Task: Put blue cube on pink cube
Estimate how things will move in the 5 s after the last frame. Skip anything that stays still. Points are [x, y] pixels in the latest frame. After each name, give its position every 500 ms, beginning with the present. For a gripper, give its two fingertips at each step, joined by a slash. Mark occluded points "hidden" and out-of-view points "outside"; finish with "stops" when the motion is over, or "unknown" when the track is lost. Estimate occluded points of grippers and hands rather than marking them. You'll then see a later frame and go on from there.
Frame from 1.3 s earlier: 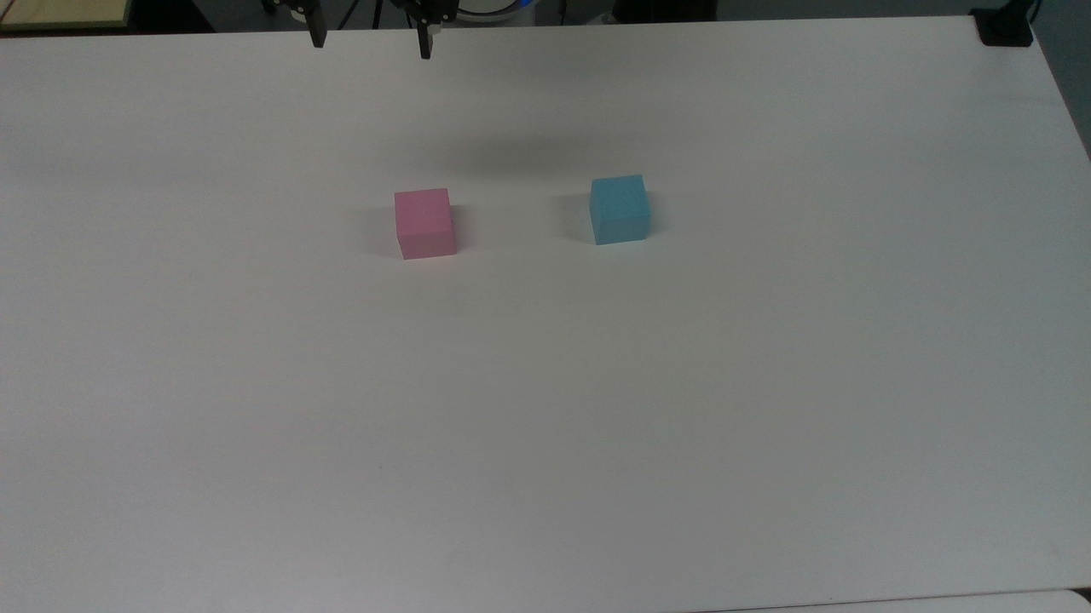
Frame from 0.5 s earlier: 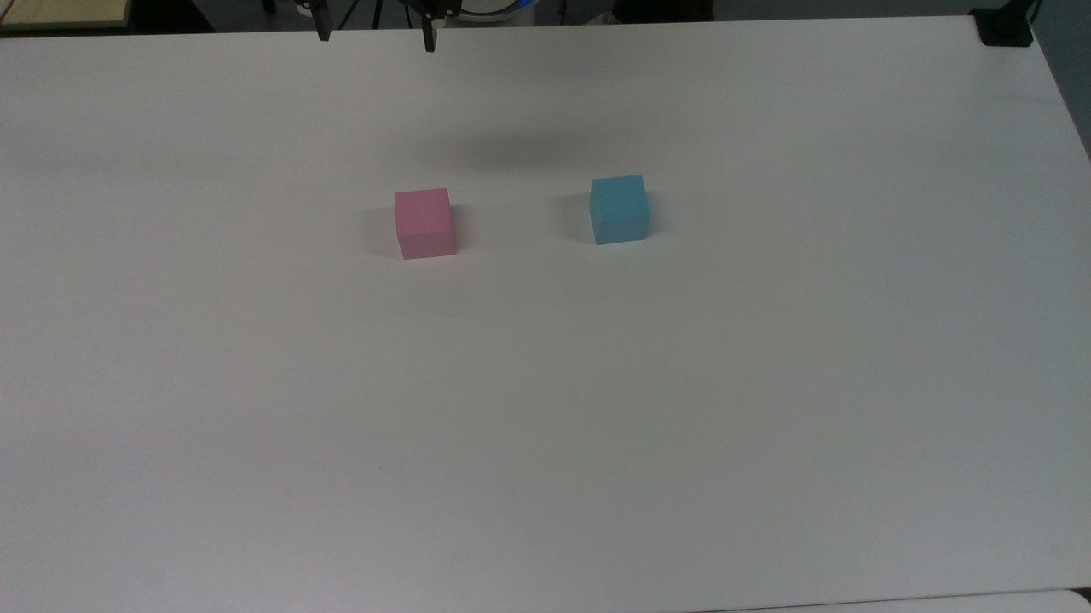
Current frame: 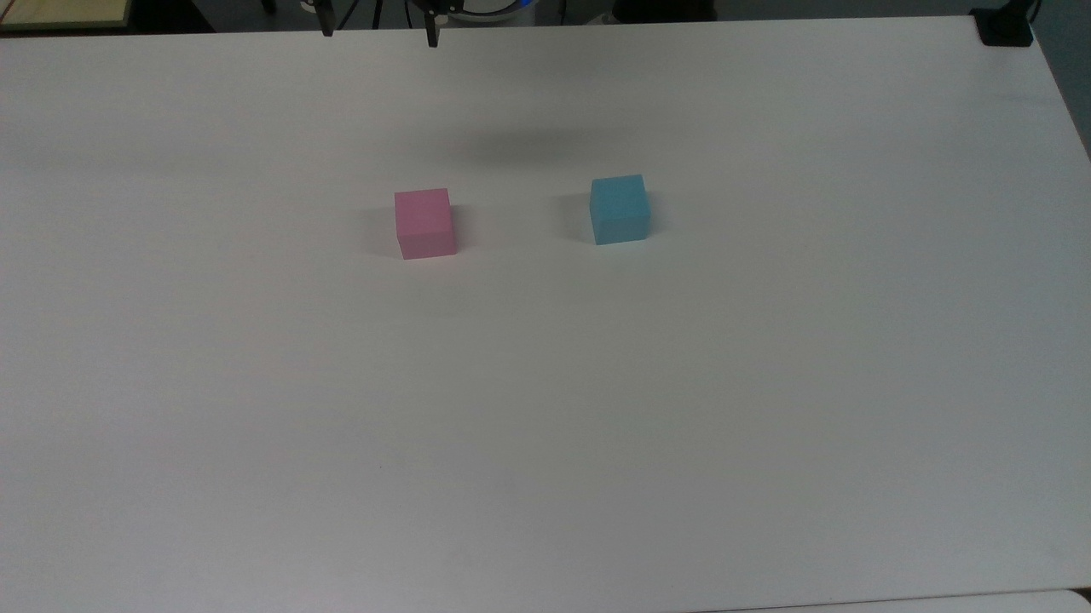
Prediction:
blue cube: [620, 209] [620, 209] [620, 209] [620, 209] [620, 209] [621, 209] [595, 182] [505, 157] [399, 167] [414, 199] [414, 199]
black robot gripper: [329, 36]/[433, 46] [332, 31]/[436, 41] [441, 39]/[544, 40] [546, 108]/[639, 102] [581, 189]/[660, 182] [586, 215]/[651, 207] [564, 193]/[624, 185] [473, 167]/[537, 161] [368, 177]/[432, 172] [385, 208]/[446, 204] [379, 206]/[454, 200]

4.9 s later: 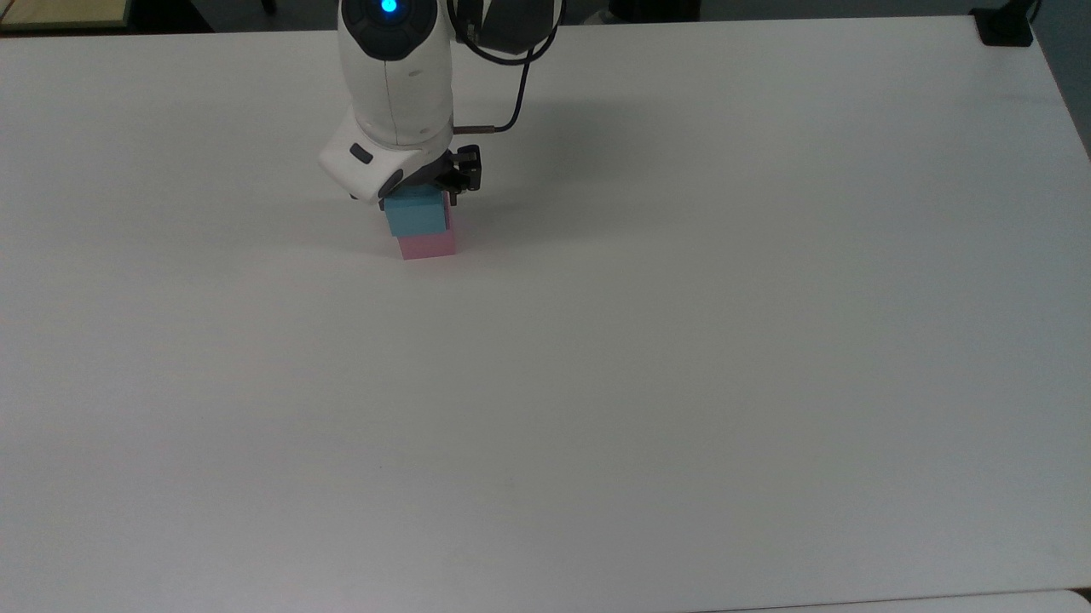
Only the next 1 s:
black robot gripper: [382, 209]/[453, 204] [366, 189]/[457, 184] [389, 79]/[488, 77]

